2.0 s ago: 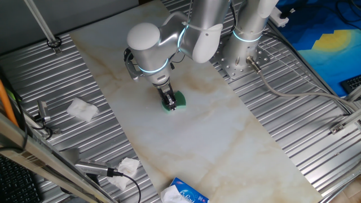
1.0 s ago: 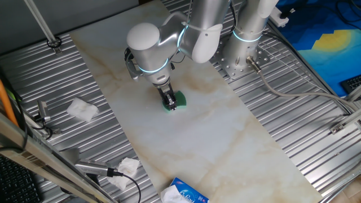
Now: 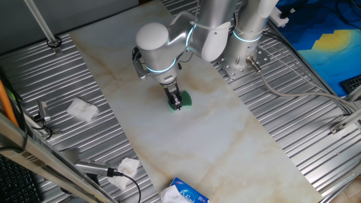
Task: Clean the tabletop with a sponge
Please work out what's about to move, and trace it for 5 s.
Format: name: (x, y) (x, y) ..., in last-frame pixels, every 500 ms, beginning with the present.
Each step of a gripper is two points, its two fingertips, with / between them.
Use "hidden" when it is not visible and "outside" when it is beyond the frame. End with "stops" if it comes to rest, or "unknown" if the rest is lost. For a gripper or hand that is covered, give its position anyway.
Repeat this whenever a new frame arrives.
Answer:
green sponge: (180, 101) (181, 103) (181, 105) (180, 107) (178, 109) (175, 112) (171, 116) (169, 119) (166, 121) stops
gripper: (178, 107)/(175, 100) (180, 110)/(176, 103) (180, 111)/(177, 104) (178, 114)/(175, 107) (175, 117)/(172, 109) (172, 119)/(170, 111) (169, 122)/(167, 114) (166, 126)/(163, 118) (164, 129)/(161, 121) stops

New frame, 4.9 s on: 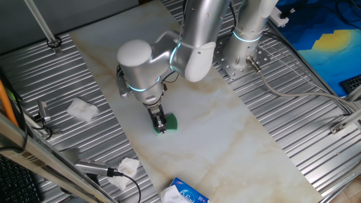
green sponge: (165, 123) (164, 124) (161, 122) (159, 120) (157, 118) (155, 114) (154, 108) (153, 102) (153, 98) stops
gripper: (163, 130)/(161, 123) (162, 131)/(159, 123) (159, 129)/(156, 121) (157, 127)/(154, 119) (155, 125)/(152, 118) (154, 121)/(150, 114) (153, 117)/(149, 109) (152, 109)/(148, 103) (152, 104)/(148, 97) stops

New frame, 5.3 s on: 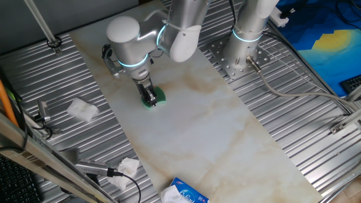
green sponge: (153, 98) (155, 102) (157, 106) (160, 113) (163, 116) (165, 118) (164, 115) (162, 111) (160, 111) (158, 113) (155, 115)
gripper: (153, 105)/(148, 98) (154, 109)/(150, 102) (156, 113)/(152, 107) (159, 119)/(155, 112) (163, 125)/(159, 118) (164, 126)/(161, 119) (162, 121)/(159, 114) (160, 116)/(156, 109) (159, 117)/(155, 110) (156, 120)/(152, 113) (153, 122)/(149, 115)

